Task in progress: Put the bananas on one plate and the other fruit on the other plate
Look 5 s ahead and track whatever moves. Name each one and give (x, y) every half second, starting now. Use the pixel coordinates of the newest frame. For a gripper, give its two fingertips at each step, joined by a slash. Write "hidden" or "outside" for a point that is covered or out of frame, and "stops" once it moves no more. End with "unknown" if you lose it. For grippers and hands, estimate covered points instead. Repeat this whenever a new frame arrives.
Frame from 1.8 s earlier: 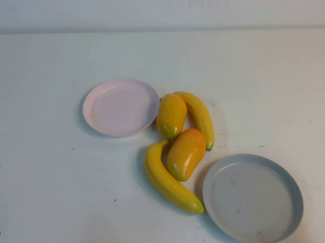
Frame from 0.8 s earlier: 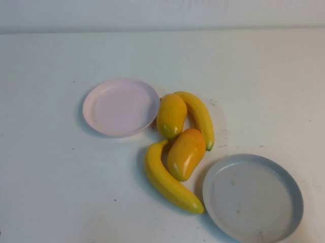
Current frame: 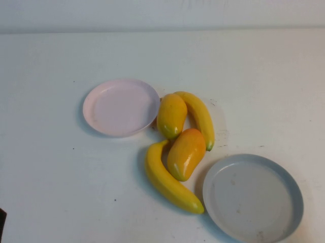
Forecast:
orange-yellow mango: (186, 154) (186, 154) (186, 154) (186, 154) (186, 154) (186, 154) (186, 154) (185, 153) (183, 144) (167, 107) (101, 98)
robot's left gripper: outside outside (40, 198)/(40, 198) (99, 147)/(99, 147) (166, 139)/(166, 139) (174, 132)/(196, 146) (171, 144)/(198, 162) (172, 148)/(198, 165) (174, 148)/(195, 165) (151, 91)/(173, 106) (91, 95)/(113, 103)

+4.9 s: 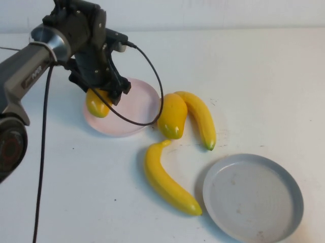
orange-yellow mango: (101, 97) (102, 103) (105, 102) (106, 103) (107, 103) (107, 102) (105, 103) (99, 104) (96, 104) stops
yellow mango: (172, 116) (172, 116) (172, 116) (172, 116) (171, 116) (169, 117) (158, 111) (135, 98) (130, 98) (136, 106) (134, 104)
robot's left gripper: (92, 92)/(114, 101) (90, 98)/(117, 108) (120, 86)/(148, 96) (163, 103)/(191, 115) (159, 108)/(185, 121) (161, 112)/(184, 124) (161, 93)/(182, 104) (115, 82)/(137, 90) (116, 91)/(143, 99) (129, 46)/(134, 47) (110, 1)/(111, 1)

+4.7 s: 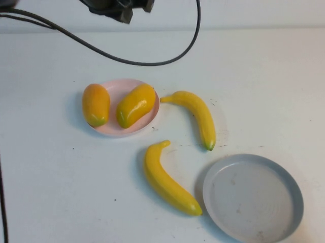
yellow mango: (136, 106) (133, 103) (132, 102) stops
robot's left gripper: (124, 15)/(125, 15) (85, 25)/(86, 26) (33, 116)/(34, 116) (49, 104)/(50, 105) (8, 172)/(8, 172) outside outside stops

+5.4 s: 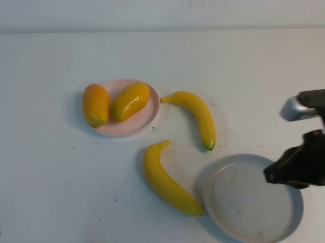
yellow banana: (166, 182) (168, 181) (170, 179) (185, 176) (243, 184) (242, 191) stops
green-tipped yellow banana: (199, 112) (199, 112) (199, 112) (199, 112) (199, 112) (199, 112) (199, 112) (199, 112) (206, 118) (238, 148) (270, 177)
gray plate: (253, 199) (253, 199) (253, 199) (259, 196) stops
robot's right gripper: (273, 174)/(273, 174) (166, 190)/(179, 179) (159, 187)/(176, 173) (160, 170)/(175, 162) (230, 188)/(246, 184) (226, 192)/(247, 188) (195, 125)/(215, 120) (196, 118)/(214, 112) (197, 120)/(209, 116) (219, 97)/(235, 94) (272, 186)/(290, 187)

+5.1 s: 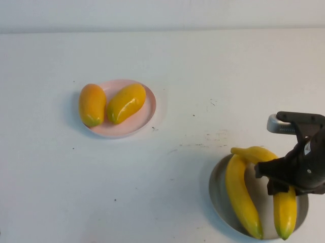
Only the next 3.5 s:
green-tipped yellow banana: (277, 183) (274, 189) stops
robot's right gripper: (272, 189)/(290, 191) (267, 188)/(291, 190) (323, 190)/(324, 190) outside outside outside outside outside

